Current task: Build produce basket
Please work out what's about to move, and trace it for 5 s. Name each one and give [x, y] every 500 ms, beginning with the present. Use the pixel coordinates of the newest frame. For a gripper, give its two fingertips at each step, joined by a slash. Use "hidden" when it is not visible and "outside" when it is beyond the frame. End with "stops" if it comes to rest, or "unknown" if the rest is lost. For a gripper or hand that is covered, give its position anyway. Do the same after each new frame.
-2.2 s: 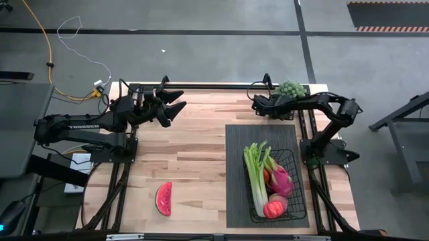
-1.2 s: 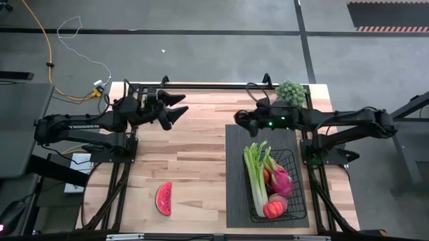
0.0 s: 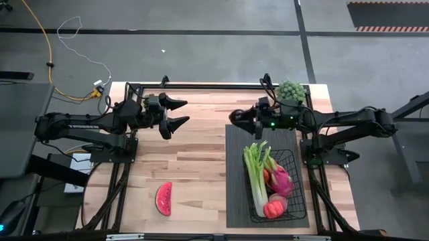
dark round eggplant: [237, 117] [249, 143] [271, 182] [273, 190] stops
robot's right gripper: [233, 123]/[234, 116] [245, 148]/[246, 140] [266, 187]/[270, 179] [270, 200]/[276, 191] [271, 198]/[277, 189] [272, 199]/[280, 185] [270, 159]/[280, 148] [248, 154]/[249, 141] [236, 128]/[235, 111] [236, 129]/[234, 112] [234, 123]/[236, 106]

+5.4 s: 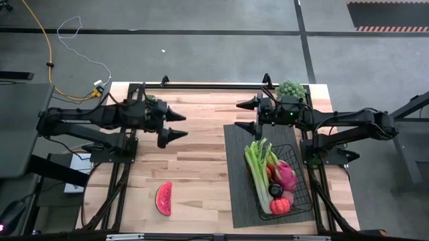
watermelon slice: [164, 199] [164, 199] [164, 199] [164, 199] [165, 201] [167, 193] [184, 161] [194, 117] [201, 109] [207, 109] [214, 110]
robot's left gripper: [186, 119]/[188, 133] [165, 154]/[173, 165] [152, 187]/[165, 195] [153, 188]/[168, 193] [156, 191]/[171, 195] [163, 188]/[171, 191] [183, 150]/[187, 153] [190, 107]/[193, 110] [197, 95]/[200, 99] [209, 100]/[211, 105] [212, 100]/[215, 106]
robot's right gripper: [234, 123]/[236, 107] [235, 126]/[236, 110] [235, 126]/[237, 111] [235, 127]/[237, 112] [235, 128]/[238, 113] [235, 126]/[238, 111] [235, 125]/[237, 111] [235, 119]/[236, 106] [229, 121]/[232, 105] [214, 125]/[218, 109] [211, 122]/[216, 109]

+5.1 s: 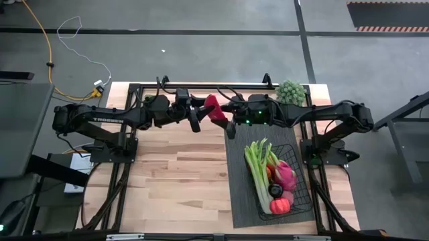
watermelon slice: [215, 110] [216, 110] [238, 109] [255, 111] [264, 145] [273, 178] [269, 186] [263, 194] [260, 200] stops
robot's left gripper: [212, 100]/[215, 106] [212, 99]/[215, 106] [194, 100]/[195, 112] [187, 108]/[185, 119] [187, 108]/[186, 120] [187, 107]/[186, 120] [187, 107]/[186, 119] [187, 106]/[186, 118] [187, 106]/[186, 118] [188, 109]/[186, 120] [188, 109]/[186, 120]
robot's right gripper: [211, 121]/[215, 110] [213, 117]/[215, 112] [234, 115]/[235, 109] [250, 118]/[250, 112] [255, 131]/[254, 126] [277, 190]/[277, 186] [268, 195]/[271, 194] [266, 199]/[272, 197] [272, 193]/[280, 191] [254, 144]/[260, 138] [246, 117]/[249, 106]

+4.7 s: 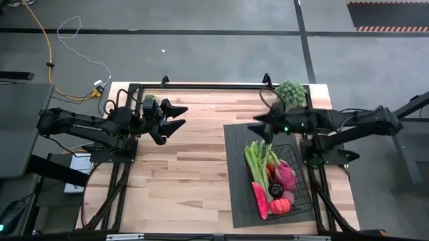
dark grape bunch: [152, 107] [152, 107] [152, 107] [152, 107] [152, 107] [152, 107] [153, 108] [158, 111] [168, 110] [182, 106] [191, 104]
robot's left gripper: [188, 109]/[186, 121] [188, 109]/[186, 120] [187, 103]/[190, 113] [150, 96]/[163, 95] [145, 101]/[156, 95] [146, 105]/[156, 99] [147, 106]/[152, 101] [155, 104]/[156, 103] [170, 96]/[170, 96] [186, 95]/[186, 95] [187, 100]/[187, 100]
robot's right gripper: [248, 128]/[253, 120] [246, 118]/[248, 106] stops

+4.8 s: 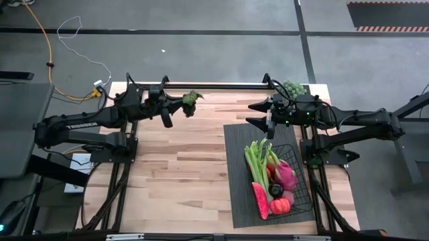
dark round eggplant: [276, 190] [276, 190] [276, 190] [276, 190] [276, 190] [274, 190] [269, 187] stops
watermelon slice: [260, 200] [260, 200] [260, 200] [260, 200] [260, 200] [258, 198] [253, 193] stops
dark grape bunch: [190, 104] [191, 104] [203, 119] [237, 147] [269, 171] [274, 172] stops
red ribbed tomato: [280, 206] [280, 206] [280, 206] [280, 206] [280, 206] [278, 205] [271, 203] [267, 202] stops
pinkish potato: [285, 198] [285, 198] [285, 198] [285, 198] [285, 198] [284, 198] [279, 197] stops
robot's left gripper: [187, 99]/[187, 99] [187, 100]/[187, 100] [200, 114]/[200, 114] [234, 142]/[234, 143] [269, 167]/[269, 168] [273, 171]/[273, 171] [271, 160]/[272, 162] [266, 163]/[267, 168] [263, 160]/[263, 164] [250, 132]/[252, 140] [235, 97]/[239, 107]
robot's right gripper: [246, 119]/[248, 107] [246, 119]/[248, 107] [246, 118]/[248, 106] [253, 104]/[258, 92] [266, 96]/[271, 84] stops

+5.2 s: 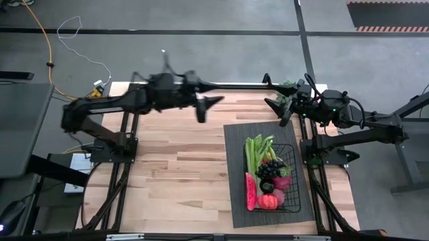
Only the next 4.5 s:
robot's left gripper: [221, 87]/[225, 97] [182, 87]/[185, 96] [170, 98]/[171, 109] [163, 104]/[163, 111] [162, 111]/[162, 111] [168, 119]/[168, 119] [166, 120]/[166, 120] [169, 128]/[169, 128] stops
robot's right gripper: [264, 99]/[271, 87] [264, 101]/[269, 89] [264, 116]/[263, 103] [264, 116]/[263, 103] [262, 119]/[263, 106] [262, 119]/[263, 107] [262, 119]/[263, 107] [262, 120]/[263, 109] [265, 120]/[265, 110] [279, 125]/[279, 124]

